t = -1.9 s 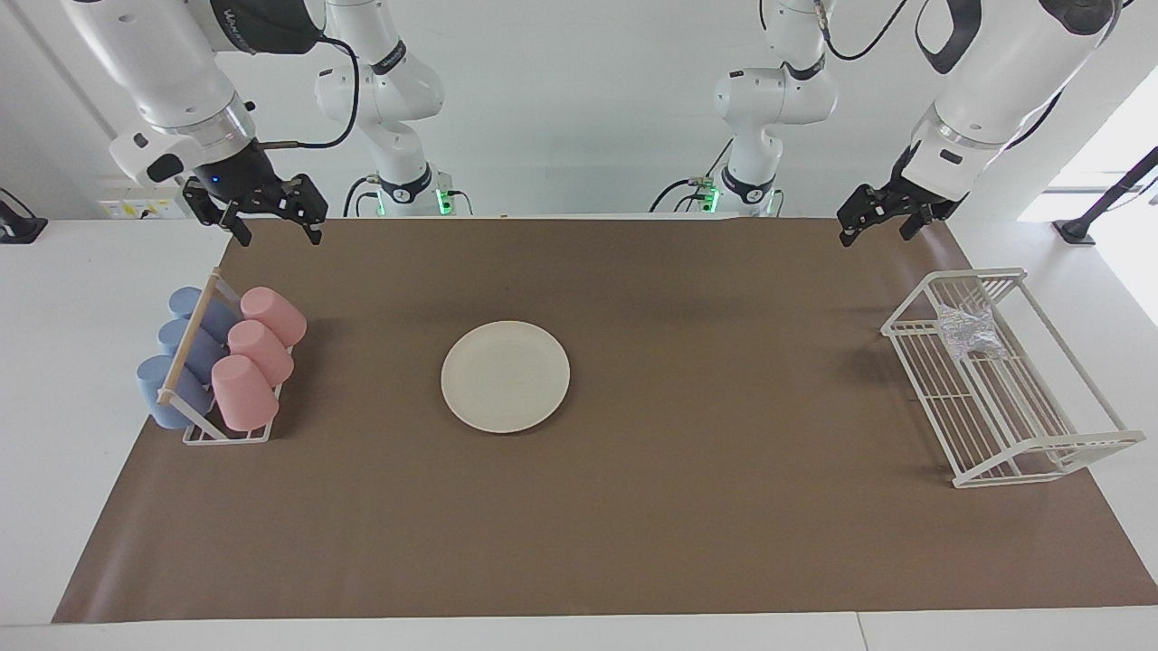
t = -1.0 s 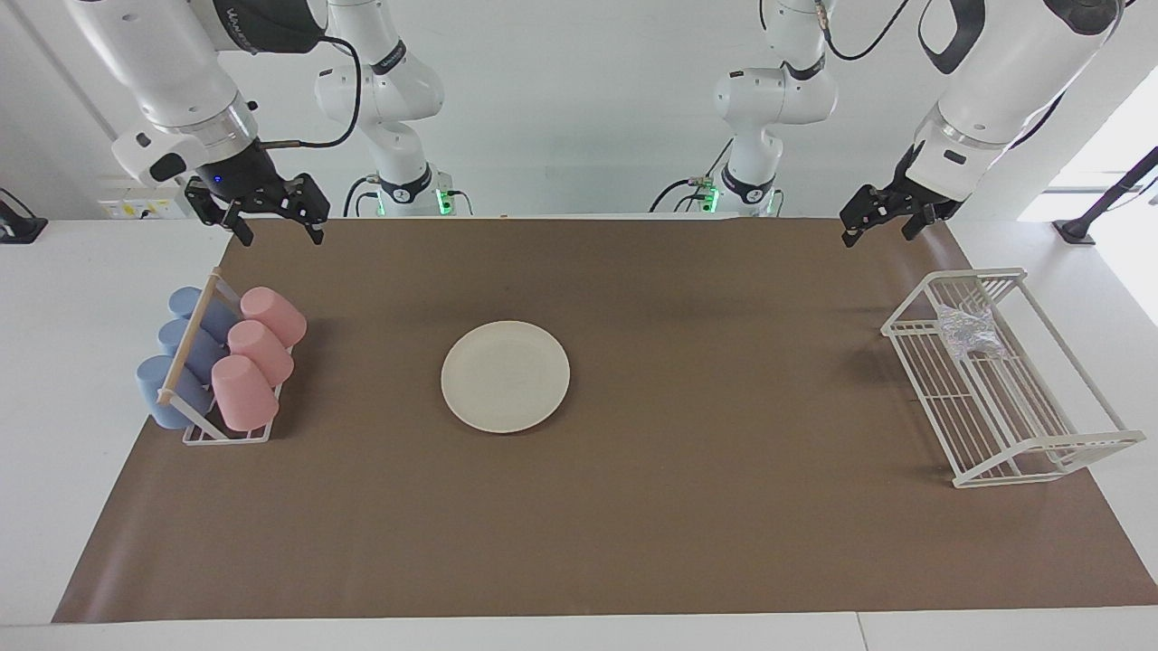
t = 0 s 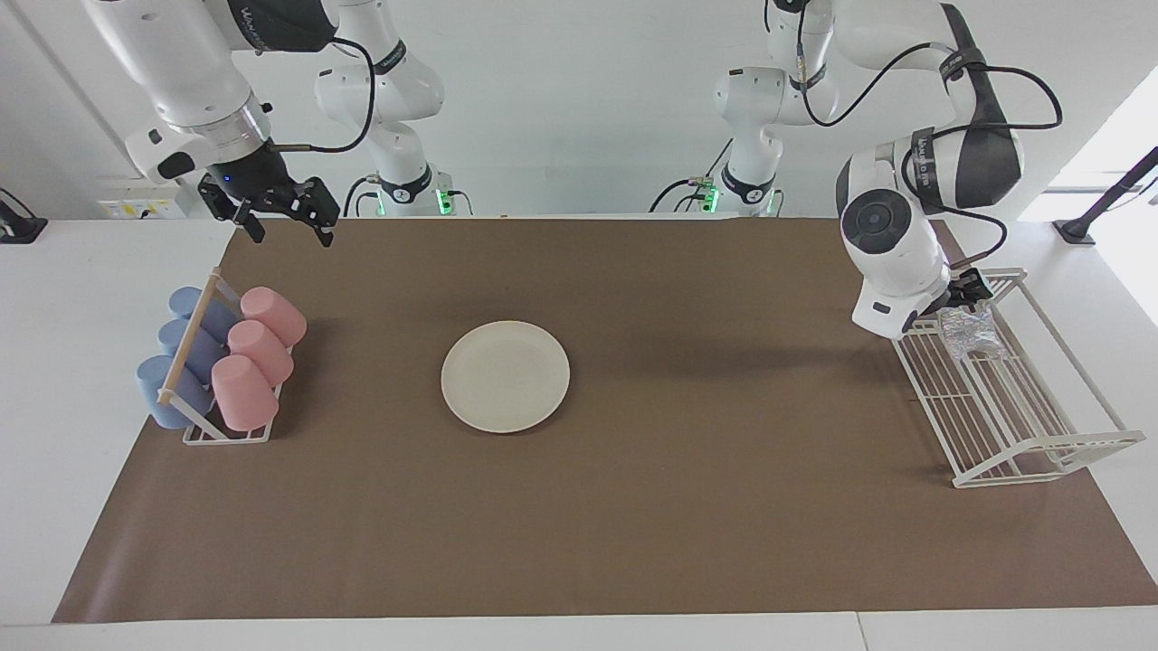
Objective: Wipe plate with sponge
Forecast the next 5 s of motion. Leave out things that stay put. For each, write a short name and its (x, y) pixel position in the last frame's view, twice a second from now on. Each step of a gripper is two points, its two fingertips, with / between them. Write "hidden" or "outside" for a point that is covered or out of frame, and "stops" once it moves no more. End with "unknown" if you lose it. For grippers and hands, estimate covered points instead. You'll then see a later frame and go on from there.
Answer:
silver mesh sponge: (968, 331) (968, 331) (970, 333) (964, 325) (926, 314) (798, 293) (695, 268) (640, 238) (617, 219) (606, 210) (608, 210)
robot's left gripper: (901, 327)/(962, 308) (919, 340)/(979, 323) (935, 341)/(965, 332) (952, 334)/(957, 332) (890, 290)/(894, 288) (785, 280)/(787, 279) (704, 272)/(705, 272) (649, 231)/(649, 232) (620, 208)/(620, 209) stops
robot's right gripper: (262, 238)/(326, 242) (266, 237)/(329, 242) (270, 236)/(333, 242) (272, 236)/(335, 242) (272, 236)/(335, 242) (313, 229)/(371, 243) (430, 194)/(472, 222) (531, 175)/(555, 208) (576, 177)/(588, 211) (588, 184)/(598, 218) (593, 187)/(603, 220)

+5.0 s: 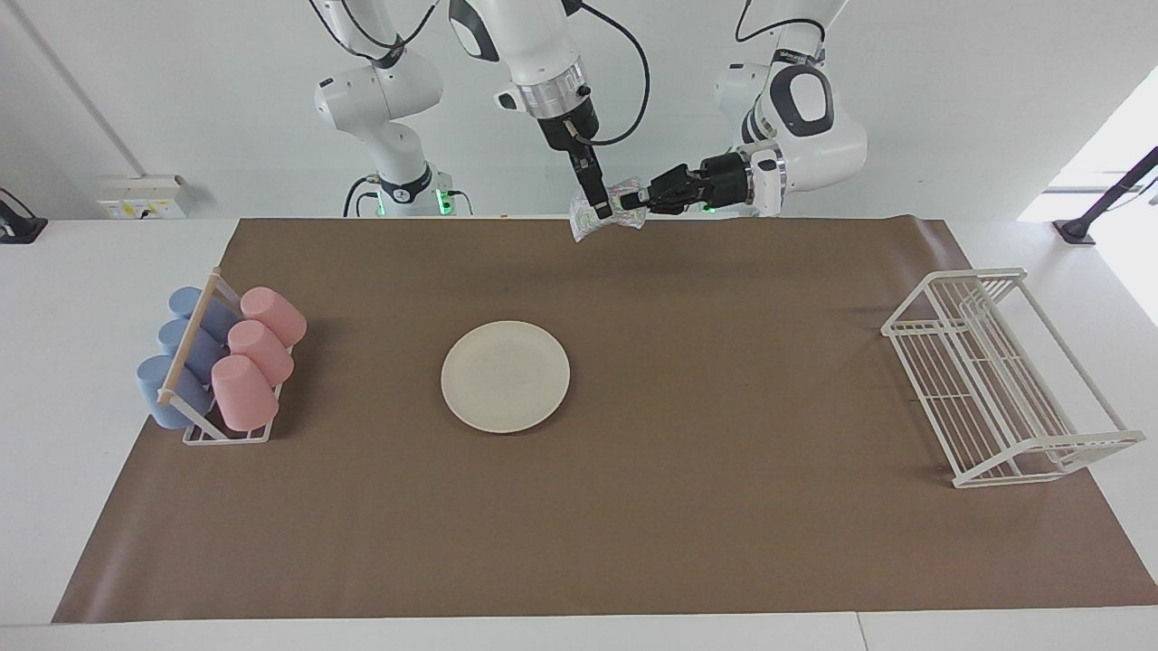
silver mesh sponge: (608, 210) (610, 206) (610, 204) (606, 209) (579, 277) (545, 334) (504, 363) (494, 370) (531, 361) (495, 375) (520, 365)
robot's left gripper: (628, 206)/(628, 207) (627, 202)/(627, 203) (626, 200)/(626, 202) (632, 189)/(631, 208) (674, 207)/(685, 226) (714, 229)/(738, 241) (751, 252)/(787, 256) (786, 249)/(832, 248) (820, 241)/(872, 236) (829, 244)/(883, 239) (830, 245)/(884, 239)
robot's right gripper: (593, 187)/(604, 220) (598, 202)/(603, 217) (601, 208)/(602, 212) (599, 212)/(600, 216) (555, 320)/(557, 324) (513, 354)/(515, 357) (503, 368)/(506, 371) (475, 380)/(477, 383) (526, 366)/(528, 369) (477, 387)/(480, 389) (514, 373)/(517, 375)

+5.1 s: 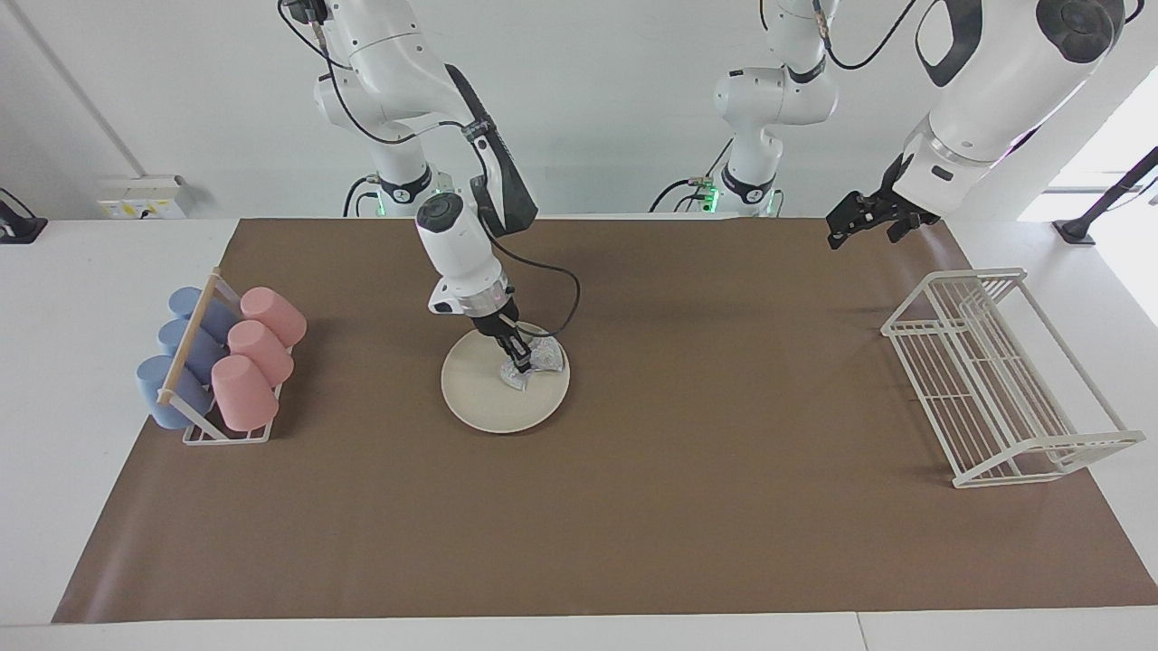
silver mesh sponge: (530, 362) (526, 337) (511, 273) (493, 205) (497, 203) (504, 220) stops
robot's left gripper: (832, 246)/(886, 240) (836, 242)/(890, 236) (841, 238)/(895, 232) (815, 238)/(862, 231) (746, 235)/(768, 237) (681, 222)/(683, 230) (595, 210)/(599, 220) (573, 220)/(581, 230) (543, 220)/(552, 230) (528, 216)/(530, 217) (531, 215)/(532, 216)
robot's right gripper: (521, 369)/(524, 372) (517, 351)/(520, 354) (494, 234)/(497, 237) (482, 206)/(484, 210) (489, 208)/(490, 212) (497, 226)/(498, 230) (496, 225)/(498, 229) stops

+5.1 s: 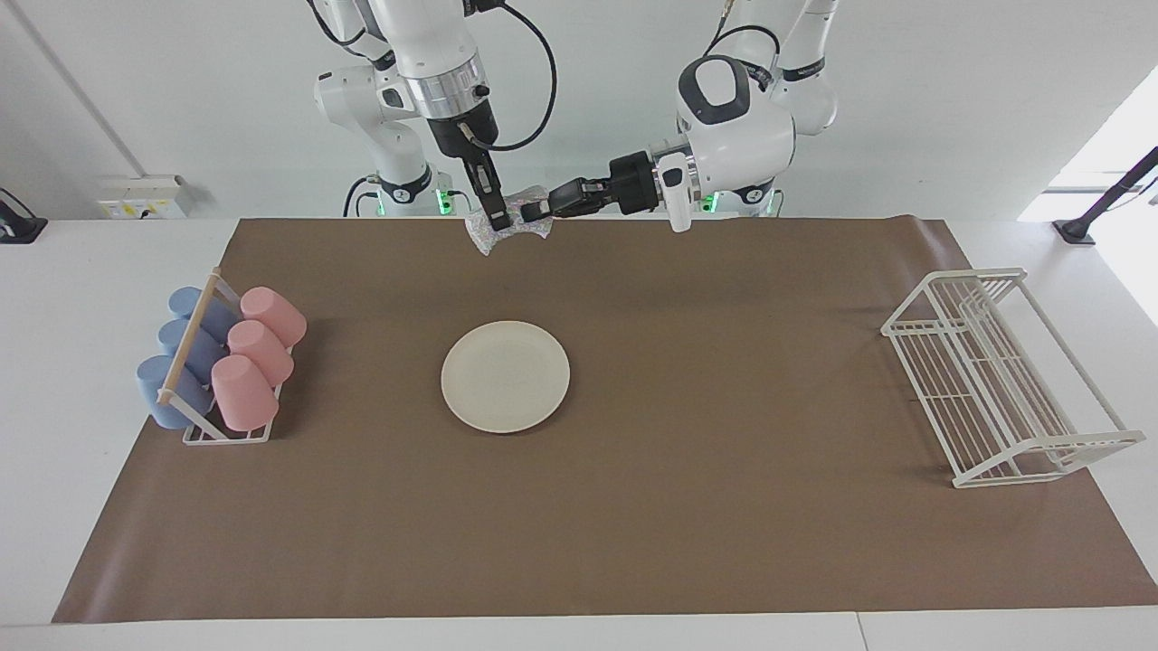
silver mesh sponge: (508, 219) (531, 224) (659, 266) (717, 280) (793, 293) (866, 289) (924, 286) (988, 310) (1000, 335) stops
robot's left gripper: (532, 216)/(532, 216) (571, 230)/(573, 231) (672, 263)/(674, 263) (726, 279)/(727, 279) (808, 287)/(811, 286) (885, 275)/(889, 273) (952, 269)/(956, 267) (985, 308)/(989, 305) (989, 326)/(992, 323) (985, 331)/(988, 328) (981, 337)/(988, 330)
robot's right gripper: (494, 214)/(504, 231) (437, 213)/(475, 237) (349, 238)/(400, 249) (320, 257)/(381, 256) (313, 283)/(376, 277) (284, 265)/(347, 261) (286, 265)/(350, 256) (284, 268)/(349, 257) (275, 266)/(339, 260) (272, 261)/(335, 261) (254, 260)/(316, 261)

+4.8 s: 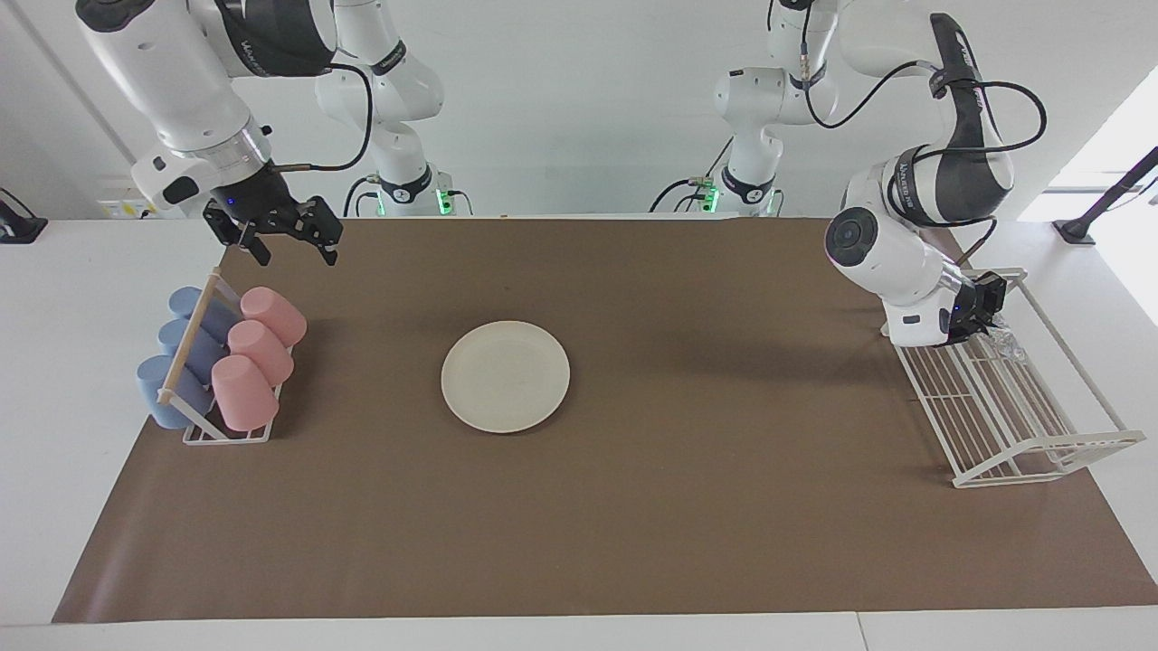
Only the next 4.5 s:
robot's left gripper: (983, 333)/(986, 330) (982, 337)/(991, 328) (964, 352)/(1003, 314) (955, 358)/(998, 314) (939, 368)/(972, 322) (924, 363)/(950, 318) (893, 302)/(936, 269) (850, 241)/(900, 224) (848, 223)/(901, 218) (851, 237)/(909, 230)

